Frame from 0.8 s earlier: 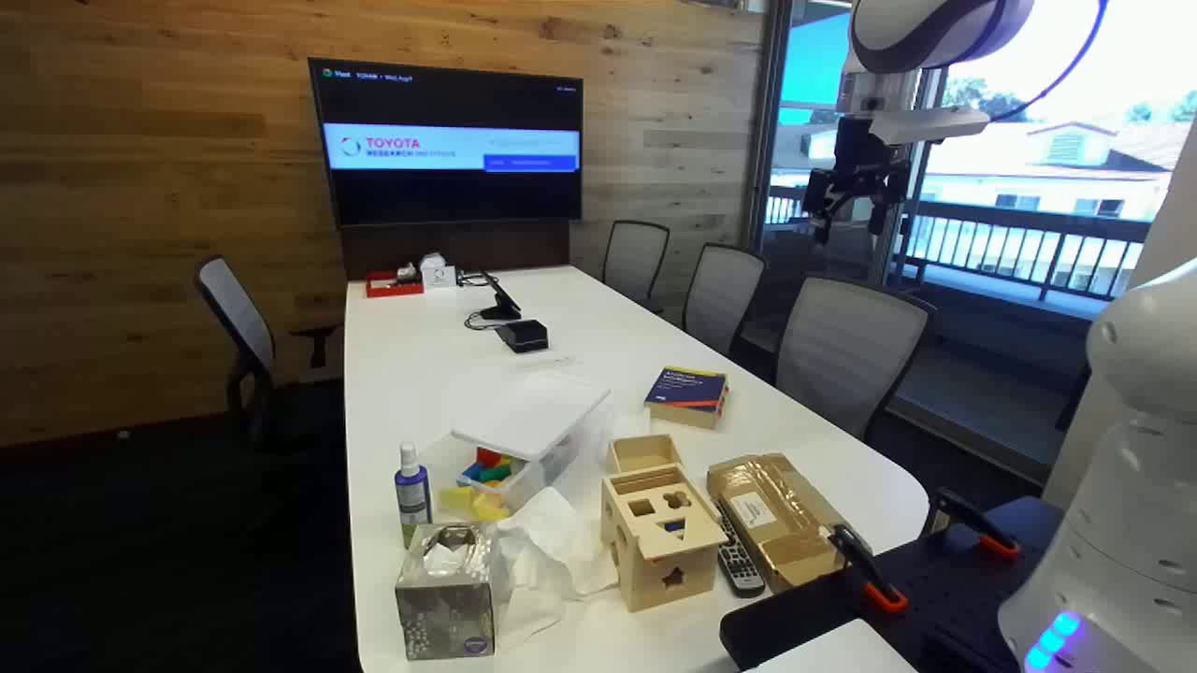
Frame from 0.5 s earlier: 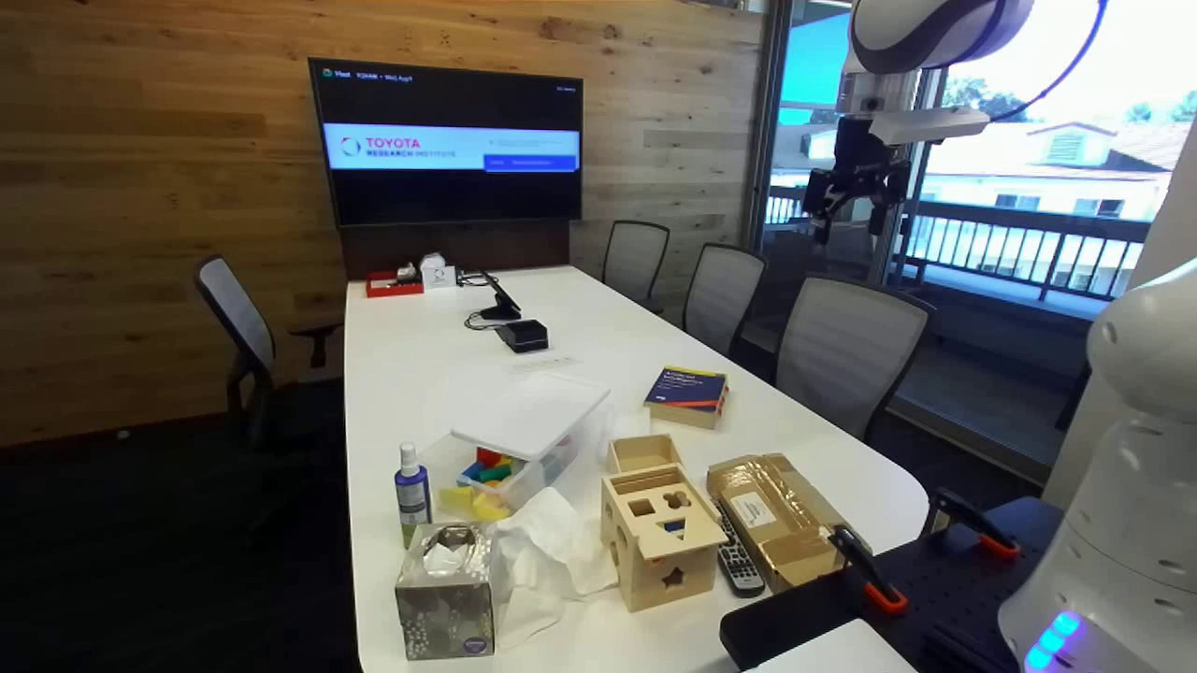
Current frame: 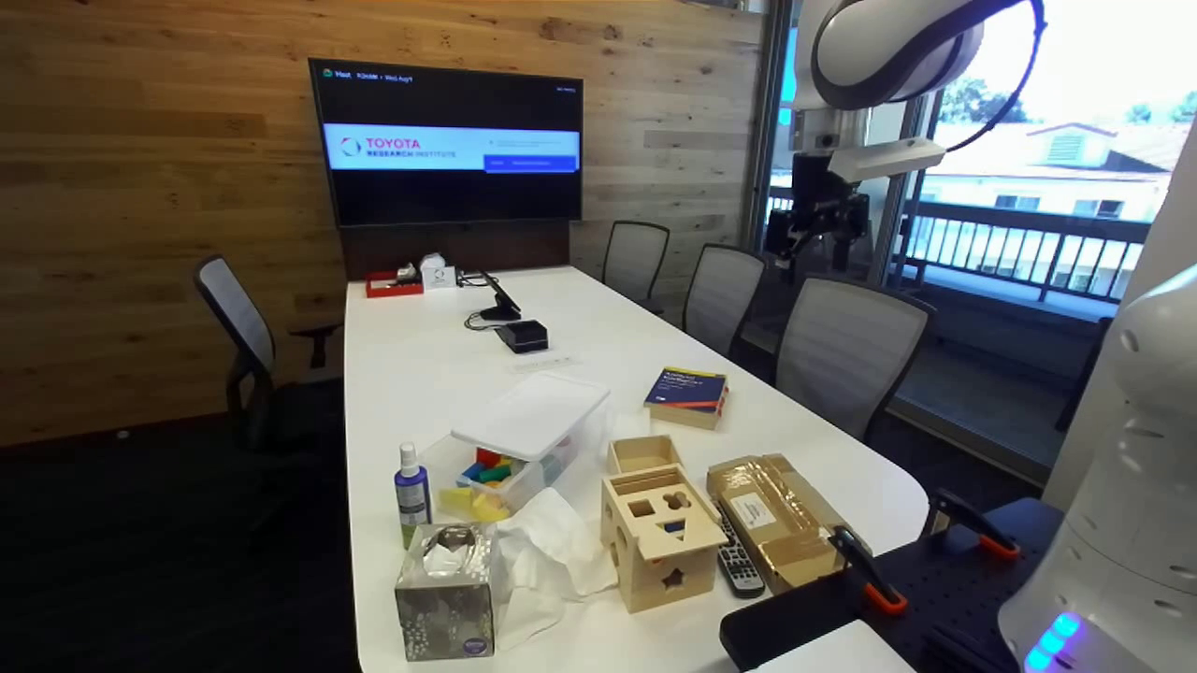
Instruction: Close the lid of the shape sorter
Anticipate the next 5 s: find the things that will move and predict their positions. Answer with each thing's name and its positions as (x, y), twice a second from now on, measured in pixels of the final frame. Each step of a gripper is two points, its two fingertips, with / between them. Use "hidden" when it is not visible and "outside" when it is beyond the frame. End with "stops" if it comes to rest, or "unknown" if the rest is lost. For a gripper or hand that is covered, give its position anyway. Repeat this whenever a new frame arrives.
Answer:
wooden lid with shape holes: (668, 518) (668, 518) (668, 518) (668, 518) (668, 518) (668, 518) (663, 509) (657, 497) (651, 484) (645, 477) (643, 477)
wooden shape sorter box: (658, 538) (658, 538) (658, 538) (658, 538) (658, 538) (658, 538) (656, 532) (653, 524) (650, 515) stops
gripper: (835, 269)/(787, 282) (775, 344)/(722, 358) (736, 416)/(685, 425) (716, 508)/(660, 512) (717, 541)/(657, 541) (723, 556)/(662, 556) (719, 553)/(661, 554) (717, 529)/(665, 535) (709, 517)/(659, 526) (695, 516)/(648, 526) (707, 454)/(665, 466)

